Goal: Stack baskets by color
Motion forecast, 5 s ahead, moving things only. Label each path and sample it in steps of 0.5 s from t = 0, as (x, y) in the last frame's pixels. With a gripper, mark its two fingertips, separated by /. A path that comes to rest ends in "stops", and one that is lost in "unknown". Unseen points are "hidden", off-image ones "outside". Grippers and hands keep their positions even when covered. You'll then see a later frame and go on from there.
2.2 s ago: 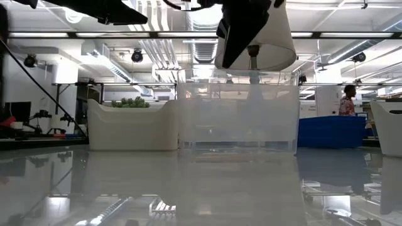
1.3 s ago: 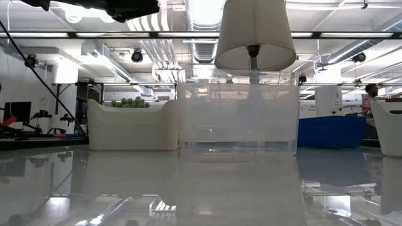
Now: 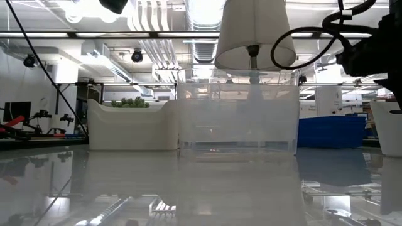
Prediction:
white plastic basket: (398, 129) (391, 119) (339, 83) (287, 48) (234, 24) (181, 50) (148, 70) (144, 79) (139, 87) (135, 93) (135, 93)
robot's left gripper: outside outside outside outside outside outside outside outside outside outside (139, 38)/(133, 35)
robot's right gripper: (389, 132)/(397, 130) (385, 111)/(385, 111) (369, 48)/(369, 48) (296, 4)/(296, 4) (209, 14)/(209, 14) (156, 41)/(156, 41) (134, 57)/(134, 57) (133, 67)/(133, 67) (131, 60)/(135, 60) (165, 28)/(166, 32) (212, 1)/(210, 9)

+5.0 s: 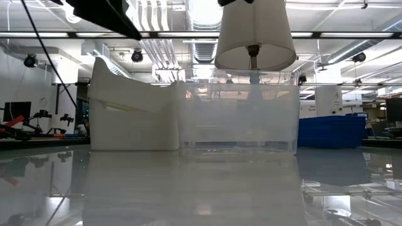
white plastic basket: (135, 93) (135, 93) (135, 93) (138, 90) (137, 83) (135, 87) (135, 98) (137, 104) (135, 114) stops
robot's left gripper: (139, 38)/(133, 35) (151, 73)/(148, 75) (142, 85)/(139, 86) (140, 85)/(140, 85) (142, 67)/(142, 67) (136, 73)/(136, 73) (137, 85)/(137, 85) (139, 85)/(139, 85) (156, 51)/(154, 49) (145, 53)/(144, 51) (127, 42)/(126, 40)
robot's right gripper: (212, 1)/(210, 9) outside/(244, 8) (263, 13)/(257, 20) (263, 13)/(256, 20) (261, 19)/(255, 26) (260, 19)/(254, 26) (260, 19)/(254, 26) (259, 17)/(253, 24) (258, 25)/(252, 30) (272, 28)/(266, 33) (292, 19)/(286, 23)

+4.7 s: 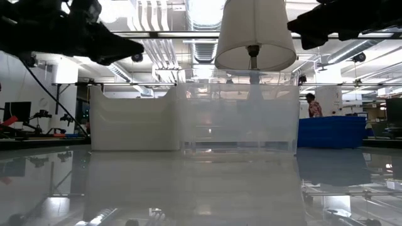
robot's left gripper: (140, 46)/(139, 44) (119, 43)/(117, 41) (108, 56)/(106, 55) (102, 59)/(99, 58) (102, 62)/(99, 60) (101, 67)/(98, 65) stops
robot's right gripper: (280, 23)/(273, 28) (300, 16)/(293, 20) (306, 26)/(300, 29) (305, 38)/(301, 40) (309, 38)/(305, 41) (311, 43)/(307, 44) (307, 58)/(304, 58) (306, 61)/(303, 62) stops

